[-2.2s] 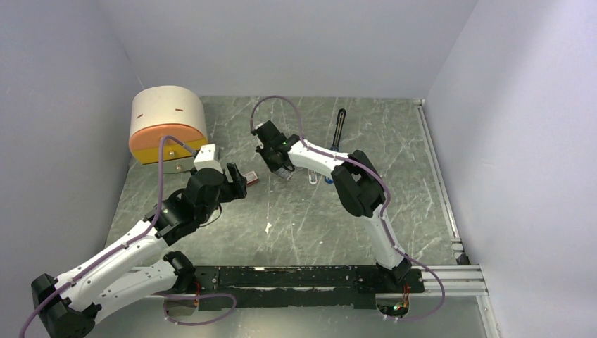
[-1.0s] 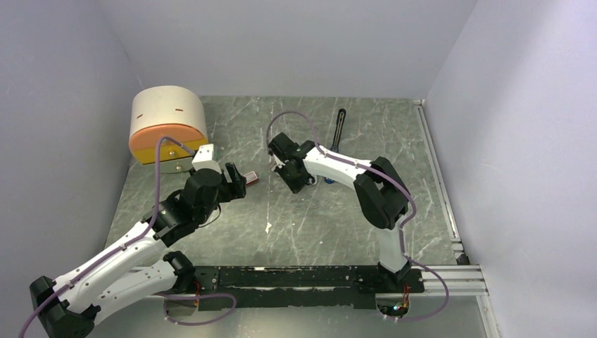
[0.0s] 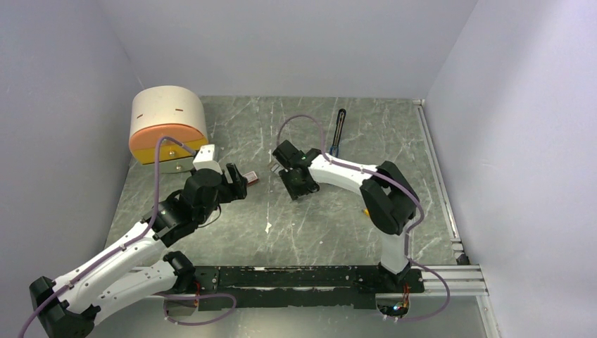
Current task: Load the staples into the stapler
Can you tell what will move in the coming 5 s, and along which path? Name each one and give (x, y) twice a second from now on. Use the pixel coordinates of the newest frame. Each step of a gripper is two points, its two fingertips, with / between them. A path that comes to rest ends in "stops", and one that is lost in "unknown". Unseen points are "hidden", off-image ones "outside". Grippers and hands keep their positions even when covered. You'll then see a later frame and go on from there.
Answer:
robot's right gripper: (296, 198)/(305, 193) (297, 191)/(309, 190) (297, 192)/(308, 191) (300, 197)/(309, 195) (304, 202)/(311, 200) (301, 201)/(308, 199) (302, 199)/(308, 198) (303, 201)/(308, 200) (302, 201)/(307, 199) (303, 200)/(305, 199) (310, 179)/(313, 179)

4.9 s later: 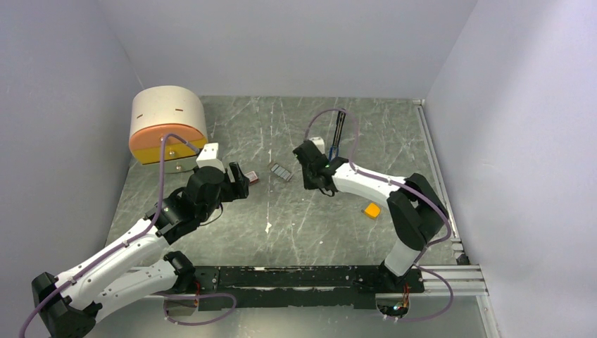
robot's right gripper: (309, 183)/(312, 183) (315, 165)/(318, 165) (312, 167)/(315, 167) stops

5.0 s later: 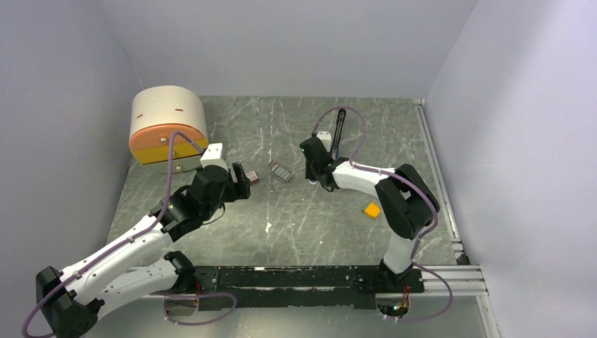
small light-blue stapler: (312, 167) (312, 167) (312, 167) (312, 167) (312, 168) (312, 168) (309, 182) (308, 188) (309, 189) stops
robot's left gripper: (228, 182)/(249, 180) (228, 182)/(249, 180) (229, 183)/(251, 181) (249, 185)/(270, 185) (267, 195)/(286, 196) (287, 188)/(298, 188) (297, 196)/(303, 195) (304, 201)/(305, 201) stops
robot's right gripper: (310, 171)/(315, 171) (311, 171)/(315, 171) (309, 162)/(319, 163) (304, 148)/(318, 148) (310, 152)/(320, 151) (309, 155)/(314, 155) (307, 166)/(312, 166) (304, 172)/(309, 171) (307, 174)/(312, 174) (307, 178)/(313, 178) (308, 187)/(313, 186)

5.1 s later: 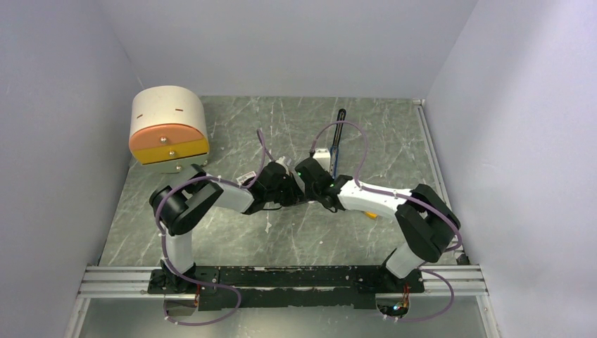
robot's left gripper: (307, 201)/(308, 201) (305, 201)/(307, 201) (293, 206)/(296, 205) (287, 209)/(290, 208) (278, 206)/(282, 205) (271, 207)/(275, 206) (270, 207)/(274, 207) stops

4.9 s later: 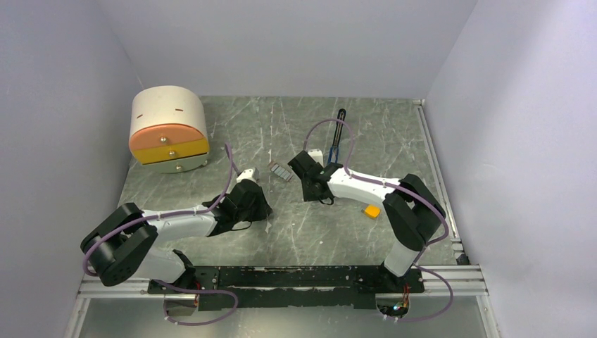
small light-blue stapler: hidden (310, 192) hidden hidden hidden hidden (304, 166) stops
long blue and black stapler: (335, 147) (335, 147) (335, 147) (335, 147) (335, 147) (335, 147) (335, 147) (335, 147) (335, 147) (331, 159) (327, 174)
robot's left gripper: (267, 210)/(271, 210) (267, 210)/(271, 210) (266, 209)/(272, 208) (265, 207)/(272, 206) (263, 208)/(271, 207) (260, 204)/(268, 203) (257, 201)/(266, 200) (256, 202)/(270, 200) (258, 203)/(274, 201) (277, 199)/(296, 198) (308, 203)/(315, 203)
robot's right gripper: (310, 197)/(314, 196) (309, 193)/(317, 192) (304, 195)/(321, 193) (306, 196)/(313, 195) (300, 177)/(306, 176) (299, 168)/(314, 167) (332, 120)/(350, 124) (334, 112)/(352, 116) (338, 115)/(346, 117) (338, 124)/(344, 125) (329, 139)/(336, 140)

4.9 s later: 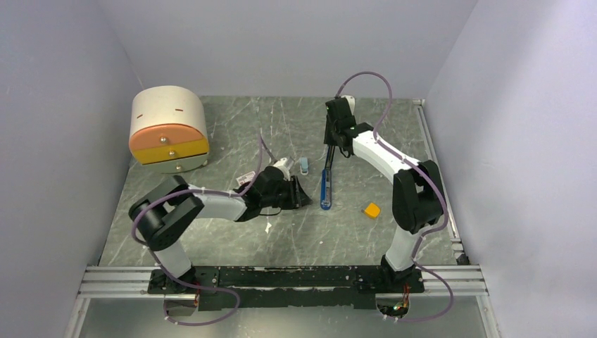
long blue and black stapler: (327, 174) (328, 178) (328, 181) (331, 190) (333, 195) stops
robot's left gripper: (305, 202)/(312, 202) (319, 213)/(323, 213) (322, 209)/(324, 209) (326, 208)/(328, 208) (329, 207)/(330, 207) (328, 207)/(330, 207) (328, 207)/(330, 207) (330, 203)/(332, 202) (328, 204)/(330, 203) (322, 204)/(326, 204) (319, 204)/(323, 204)
robot's right gripper: (330, 138)/(337, 139) (328, 142)/(335, 143) (327, 146)/(334, 146) (328, 155)/(335, 156) (330, 161)/(337, 162) (331, 167)/(339, 169) (332, 172)/(339, 174) (335, 202)/(342, 203) stops

